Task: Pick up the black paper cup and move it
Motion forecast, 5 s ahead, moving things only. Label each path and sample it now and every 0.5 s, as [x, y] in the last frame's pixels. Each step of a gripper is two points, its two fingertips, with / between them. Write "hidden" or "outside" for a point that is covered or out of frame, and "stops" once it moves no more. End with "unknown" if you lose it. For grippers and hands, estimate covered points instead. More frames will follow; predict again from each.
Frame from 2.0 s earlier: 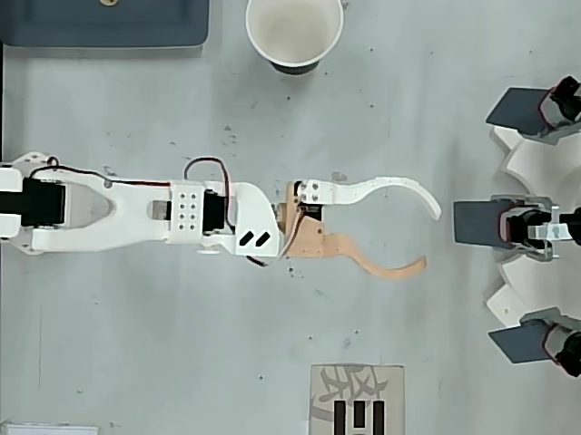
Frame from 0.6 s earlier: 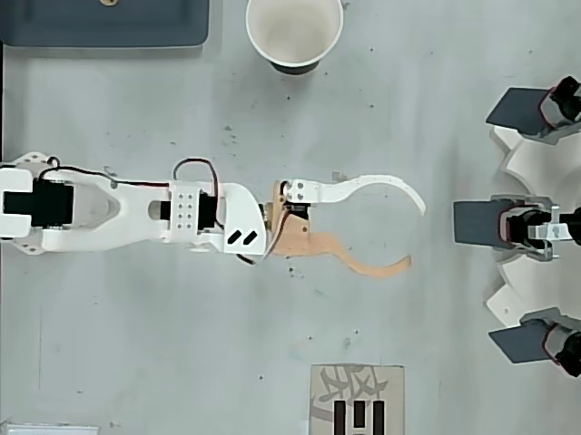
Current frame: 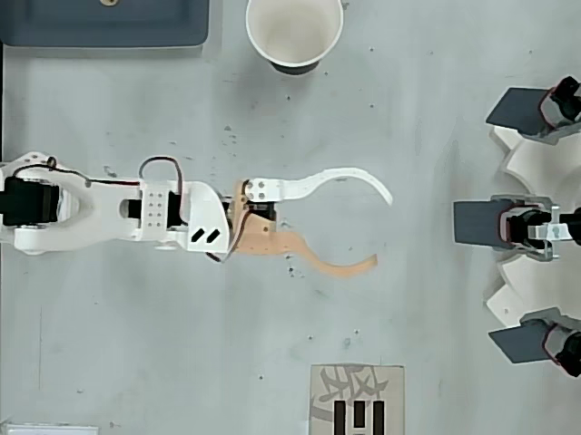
gripper: [353, 226]/[354, 209] [323, 225]/[324, 195] [299, 224]/[298, 179] [274, 178]/[264, 122] [251, 144]/[231, 85] [241, 105]/[214, 48] [258, 91]/[230, 33] [280, 68]/[248, 9] [293, 53]/outside [302, 34]/outside [304, 26]/outside

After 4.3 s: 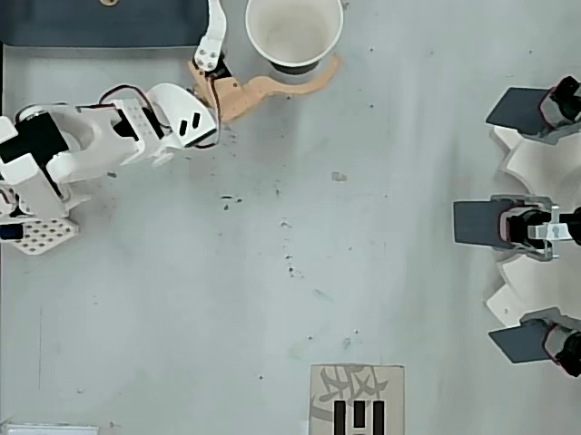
black paper cup with white interior: [294, 26] [294, 26] [294, 26] [294, 25] [280, 34] [265, 43] [255, 64] [255, 106] [272, 155] [297, 199] [340, 212]
gripper: [301, 43]/outside [304, 28]/outside [304, 26]/outside [304, 27]/[291, 6] [304, 28]/[295, 14] [288, 39]/[278, 22] [257, 62]/[247, 44] [267, 111]/[259, 91] [280, 163]/[276, 142] [301, 208]/[301, 188] [344, 218]/[344, 197]

